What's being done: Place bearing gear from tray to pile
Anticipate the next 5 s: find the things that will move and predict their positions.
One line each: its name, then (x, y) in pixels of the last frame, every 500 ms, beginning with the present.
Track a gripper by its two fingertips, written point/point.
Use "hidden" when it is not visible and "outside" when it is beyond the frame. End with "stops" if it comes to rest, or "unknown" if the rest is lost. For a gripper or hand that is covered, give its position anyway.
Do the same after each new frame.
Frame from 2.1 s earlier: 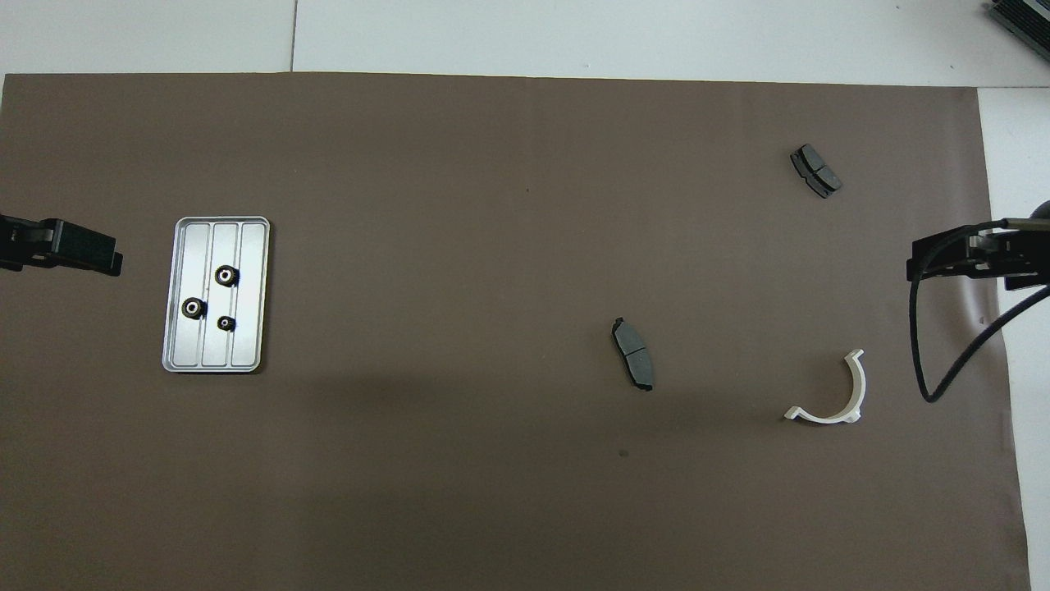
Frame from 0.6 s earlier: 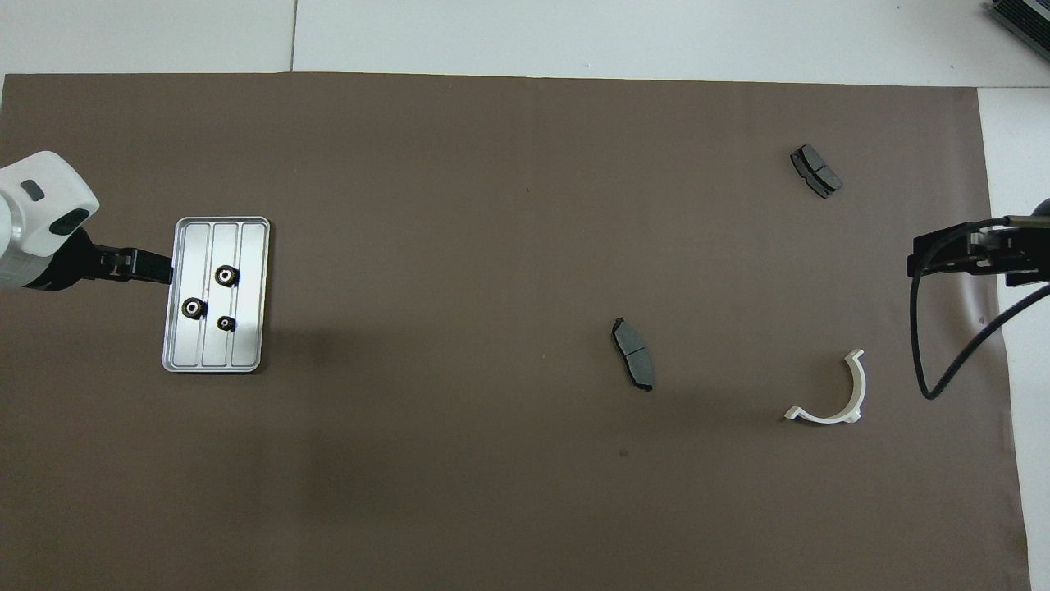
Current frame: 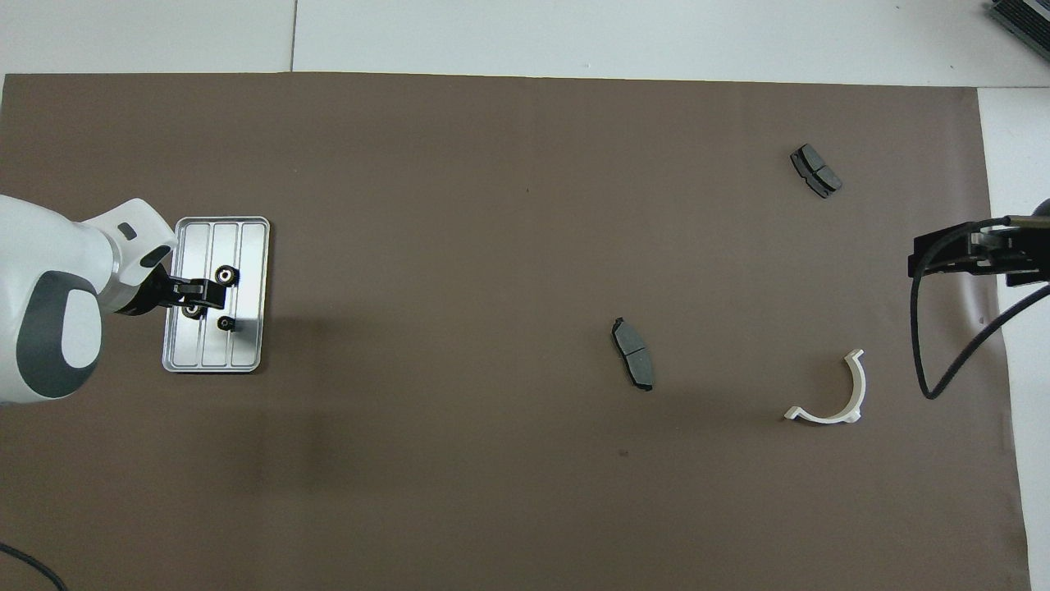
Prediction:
small black bearing gear: (226, 323) (226, 323) (226, 323) (226, 323) (226, 323) (226, 323) (226, 323) (231, 313) (238, 295) (335, 287) (454, 304)
robot's left gripper: (217, 298)/(168, 297) (245, 316)/(203, 315) (243, 318)/(207, 318) (232, 323)/(197, 324) (237, 324)/(204, 326) (234, 324)/(208, 325) (229, 324)/(211, 325) (228, 324)/(213, 324) (242, 299)/(227, 300) (328, 293)/(312, 294) (437, 307)/(420, 310)

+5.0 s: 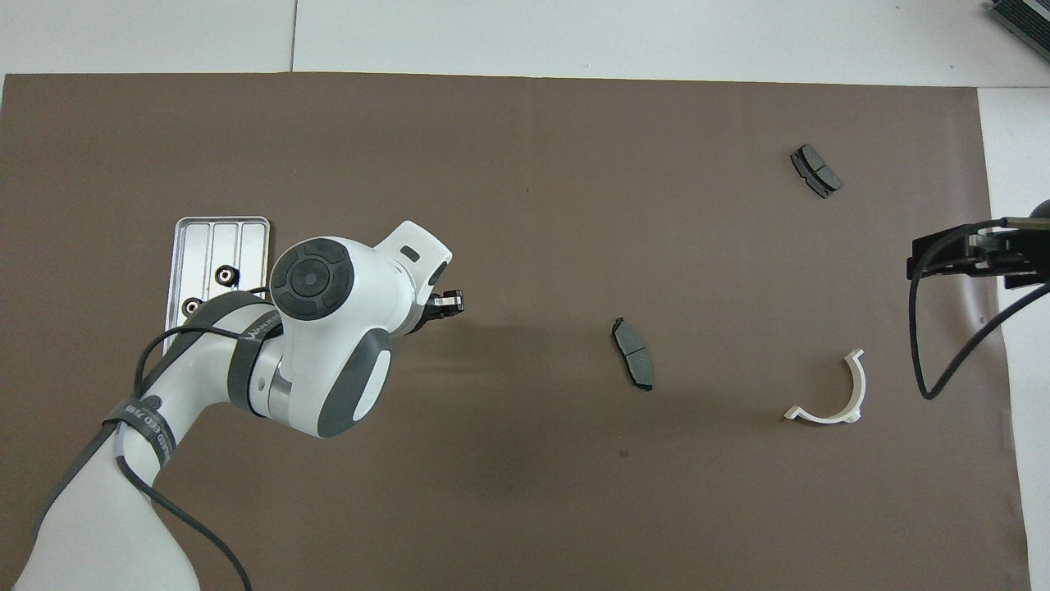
small black bearing gear: (454, 304) (509, 318) hidden (495, 318) (495, 318) (495, 318) hidden hidden hidden hidden hidden
robot's left gripper: (437, 307)/(420, 310) (493, 323)/(477, 324) (507, 316)/(470, 320) (400, 267)/(363, 273) (288, 258)/(250, 260) (239, 260)/(203, 258) (244, 278)/(209, 275) (241, 282)/(207, 279) (241, 284)/(208, 282) (238, 281)/(210, 280) (234, 278)/(214, 278)
robot's right gripper: (1007, 277)/(914, 269) (1006, 278)/(914, 269) (1002, 281)/(911, 271) (941, 270)/(855, 267) (795, 263)/(719, 265) (633, 281)/(566, 280) (557, 308)/(496, 310) (535, 314)/(479, 318) (524, 315)/(487, 318) (521, 318)/(488, 321) (511, 318)/(497, 319)

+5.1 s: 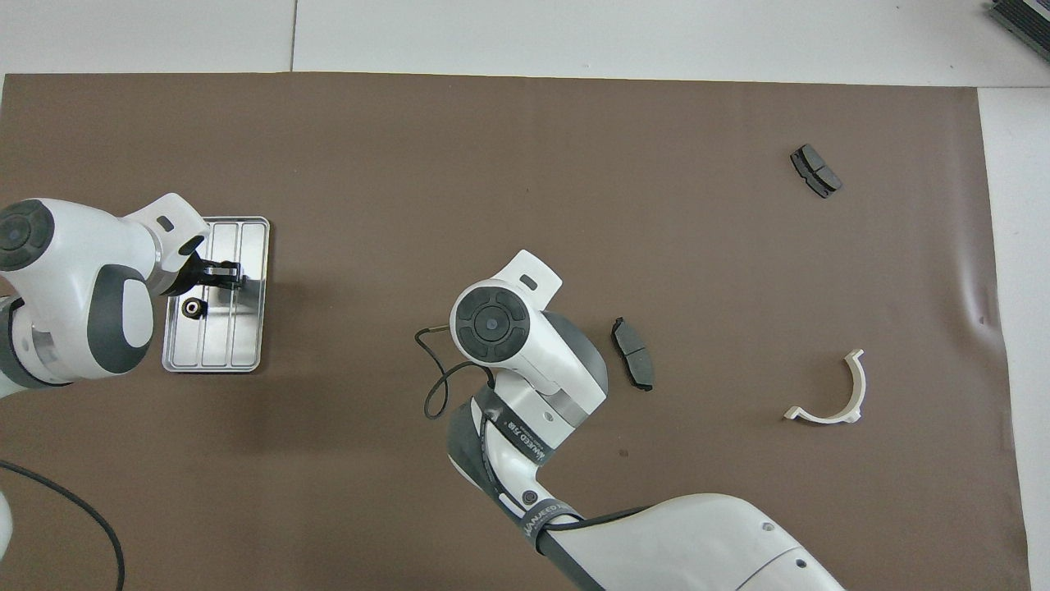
black bearing gear: (228, 274) (270, 256) (373, 263) (459, 285) (485, 298) (467, 304) (464, 305) (464, 305) (464, 305) hidden hidden
robot's left gripper: (234, 277)/(214, 276) (252, 252)/(232, 254) (367, 268)/(346, 273) (450, 294)/(430, 301) (476, 302)/(456, 309) (454, 286)/(422, 297) (320, 256)/(287, 260) (224, 266)/(191, 265) (195, 287)/(162, 286) (203, 305)/(171, 304) (207, 303)/(175, 303)
robot's right gripper: (511, 318)/(497, 319) (519, 314)/(505, 315) (629, 264)/(613, 263) (747, 240)/(731, 241) (809, 249)/(795, 250) (806, 249)/(781, 251) (815, 228)/(757, 234) (720, 237)/(657, 242) (613, 276)/(549, 280) (520, 304)/(462, 308) (505, 300)/(451, 306)

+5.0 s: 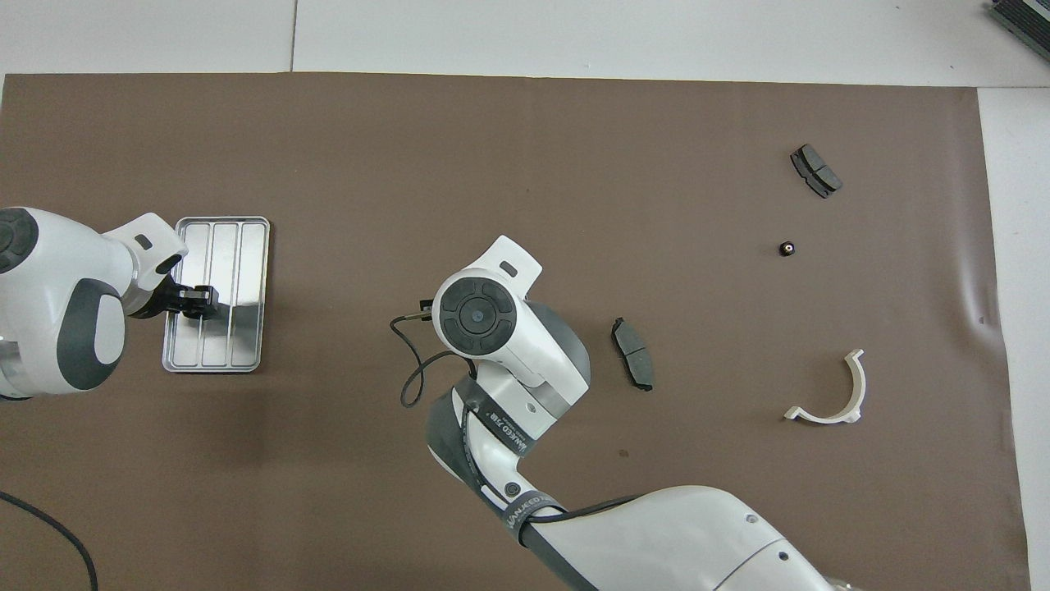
black bearing gear: (194, 307) (194, 307) (196, 304) (227, 285) (331, 277) (391, 274) (435, 273) (478, 273) (490, 283) (489, 297) (489, 299)
robot's left gripper: (207, 303)/(175, 303) (208, 306)/(177, 306) (203, 304)/(182, 304) (225, 283)/(203, 284) (326, 281)/(304, 285) (381, 279)/(360, 284) (410, 271)/(389, 278) (458, 276)/(437, 282) (494, 292)/(473, 297) (497, 285)/(461, 294) (385, 247)/(343, 253)
robot's right gripper: (505, 300)/(451, 306) (493, 305)/(449, 311) (488, 306)/(452, 310) (479, 298)/(449, 302) (482, 298)/(453, 303) (482, 298)/(461, 301) (533, 265)/(511, 267) (633, 229)/(609, 231) (743, 236)/(720, 239) (781, 270)/(760, 273) (771, 300)/(749, 303)

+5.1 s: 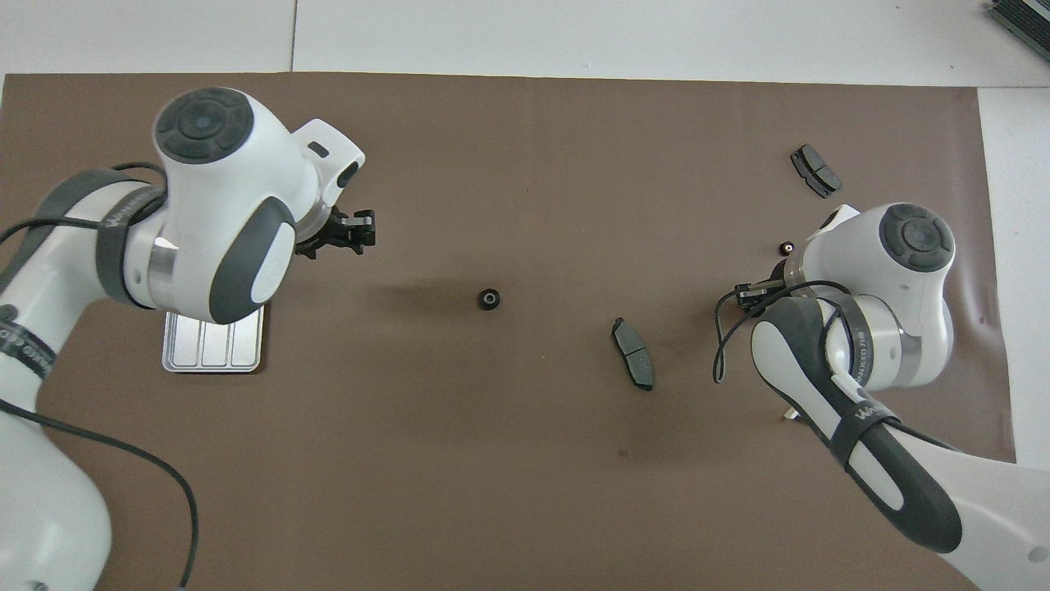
robot's left gripper: (358, 245)/(315, 250) (203, 238)/(157, 235) (140, 240)/(78, 236) (107, 253)/(19, 247) (110, 259)/(22, 253) (107, 256)/(19, 258) (108, 267)/(22, 271) stops
robot's right gripper: (773, 300)/(747, 303) (785, 273)/(727, 280) (711, 260)/(647, 260) (600, 279)/(537, 277) (526, 294)/(468, 295) (526, 289)/(469, 291) (527, 299)/(478, 301) (518, 303)/(478, 305) (508, 303)/(486, 304) (505, 299)/(485, 300) (566, 259)/(544, 258)

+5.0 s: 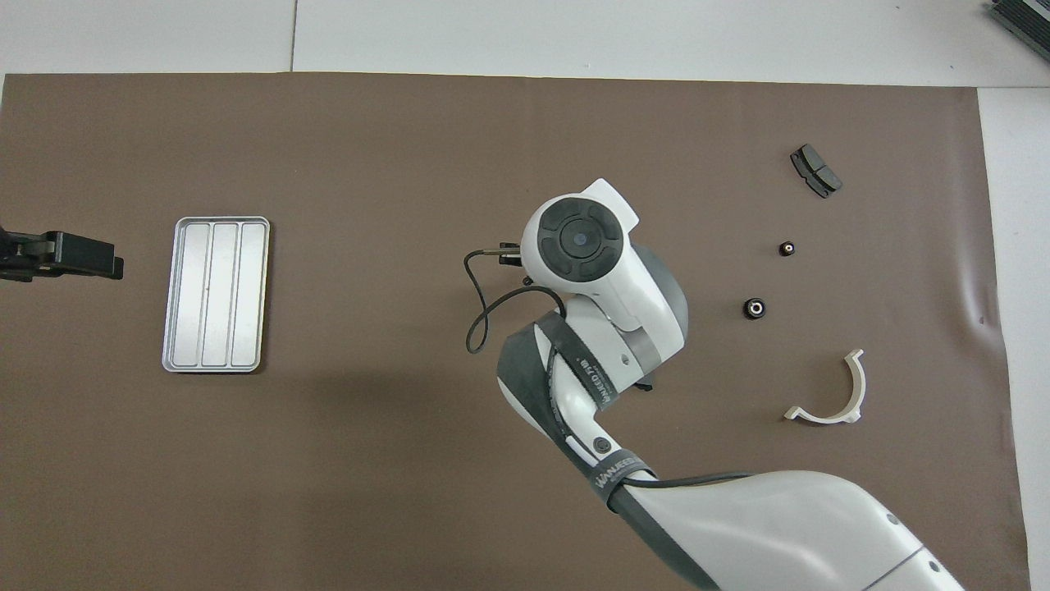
robot's right gripper: (566, 259)/(544, 258) (694, 223)/(672, 222) (762, 237)/(741, 236) (751, 244)/(731, 243) (777, 227)/(721, 222) (848, 205)/(780, 197) (946, 241)/(865, 228) (1029, 286)/(934, 276) (1023, 301)/(928, 292) stops

